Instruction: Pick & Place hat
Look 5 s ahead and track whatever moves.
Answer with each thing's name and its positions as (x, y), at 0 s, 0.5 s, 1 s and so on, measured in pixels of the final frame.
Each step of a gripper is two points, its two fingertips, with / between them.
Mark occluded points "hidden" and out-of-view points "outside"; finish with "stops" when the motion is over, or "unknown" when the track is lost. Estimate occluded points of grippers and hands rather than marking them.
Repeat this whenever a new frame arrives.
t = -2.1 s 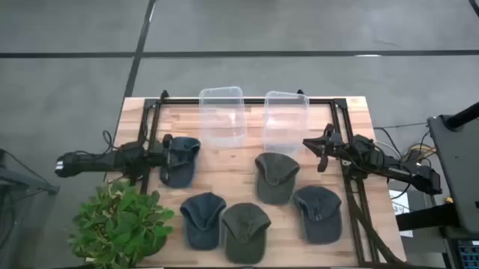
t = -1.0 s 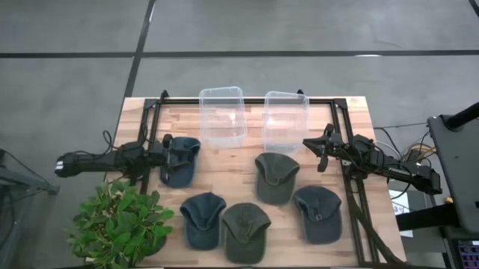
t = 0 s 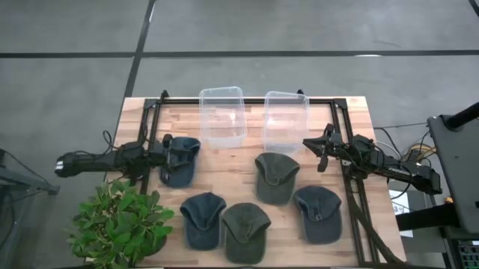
robot's right gripper: (302, 142)/(303, 140) (302, 142)/(303, 141) (302, 142)/(303, 141) (302, 142)/(303, 141) (307, 142)/(307, 141) (320, 150)/(320, 149) (328, 178)/(329, 177) (344, 204)/(345, 203) (344, 211)/(347, 209) (339, 216)/(347, 210) (338, 216)/(346, 211)

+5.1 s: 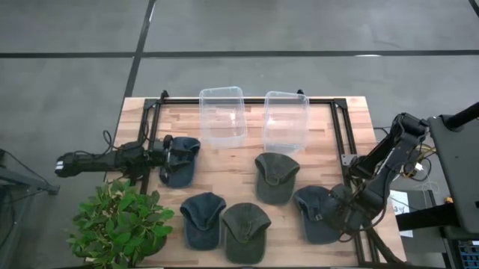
navy baseball cap: (319, 214) (319, 214) (319, 217) (318, 222) (307, 213) (296, 175) (300, 155) (298, 141) (296, 137) (293, 133) (291, 127)
robot's left gripper: (192, 155)/(191, 164) (192, 155)/(191, 164) (192, 155)/(191, 164) (192, 155)/(191, 164) (192, 155)/(191, 164) (191, 154)/(190, 161) (188, 147)/(185, 152) (192, 137)/(190, 144) (215, 139)/(217, 147) (226, 139)/(228, 148) (231, 138)/(233, 147)
robot's right gripper: (337, 216)/(345, 211) (332, 219)/(340, 215) (335, 218)/(335, 217) (338, 224)/(338, 224) (320, 209)/(320, 209) (309, 181)/(309, 181) (309, 164)/(309, 164) (306, 153)/(306, 153) (303, 150)/(304, 150) (303, 144)/(303, 144) (301, 139)/(302, 139)

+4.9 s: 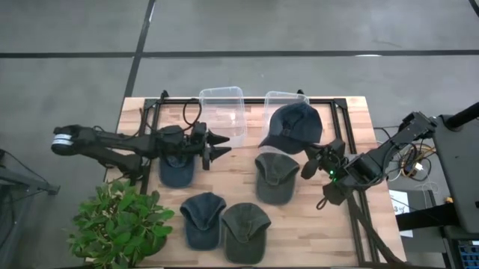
navy baseball cap: (293, 129) (288, 121) (287, 116) (286, 114) (278, 117) (264, 122) (256, 124) (251, 124) (240, 125) (217, 131) (175, 146)
robot's left gripper: (229, 140)/(231, 148) (239, 126)/(243, 136) (247, 125)/(251, 135) (248, 122)/(252, 133) (248, 121)/(252, 132) (247, 125)/(251, 135) (247, 131)/(247, 132) (243, 125)/(243, 125) (239, 124)/(239, 124) (224, 145)/(224, 145) (187, 150)/(187, 151)
robot's right gripper: (302, 141)/(303, 141) (296, 135)/(296, 135) (297, 130)/(297, 130) (296, 128)/(296, 128) (287, 131)/(287, 131) (274, 136)/(275, 136) (272, 138)/(272, 137) (272, 139)/(276, 135) (290, 144)/(296, 139) (295, 145)/(299, 140) (296, 147)/(300, 142)

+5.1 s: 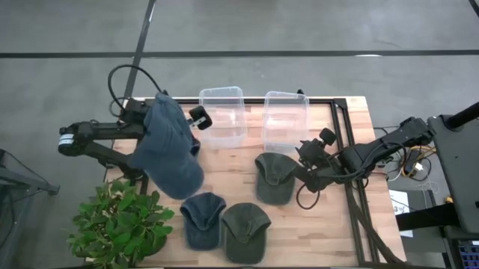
navy baseball cap: (167, 149) (217, 96) (228, 92) (223, 102) (222, 106) (223, 107) (223, 107) (223, 107) (223, 109) (223, 114) (222, 119)
robot's left gripper: (188, 150)/(187, 150) (236, 104)/(236, 104) (224, 102)/(224, 102) (218, 111)/(218, 111) (217, 113)/(218, 113) (217, 115)/(218, 115) (217, 115)/(218, 114) (217, 114)/(218, 114) (216, 114)/(219, 114) (212, 113)/(217, 113) (200, 105)/(206, 105)
robot's right gripper: (296, 147)/(300, 142) (296, 146)/(300, 141) (302, 144)/(306, 139) (307, 140)/(310, 136) stops

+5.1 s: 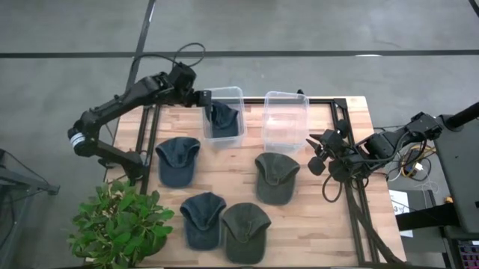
navy baseball cap: (178, 161) (178, 161) (178, 161) (178, 161) (178, 161) (178, 161) (180, 161) (183, 161) (187, 161) (190, 161) (191, 161)
robot's left gripper: (200, 101)/(206, 101) (187, 122)/(193, 124) (166, 143)/(174, 145) (151, 166)/(158, 167) (155, 167)/(163, 168) (158, 168)/(165, 168) (162, 168)/(169, 167) (164, 169)/(171, 169) (169, 171)/(176, 170) (173, 169)/(178, 169) (174, 168)/(179, 168)

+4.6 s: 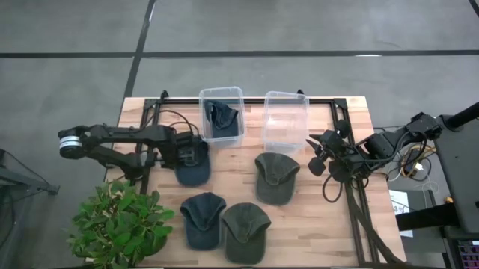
navy baseball cap: (191, 161) (191, 161) (193, 162) (185, 155) (191, 129) (196, 102) (215, 98) (227, 99) (225, 100) stops
robot's left gripper: (174, 169)/(179, 168) (174, 169)/(179, 168) (179, 169)/(179, 169) (168, 159)/(168, 159) (156, 136)/(156, 136) (171, 115)/(171, 115) (207, 106)/(207, 106) (216, 116)/(216, 116) (219, 109)/(219, 109) (205, 110)/(205, 110) (208, 111)/(208, 111)

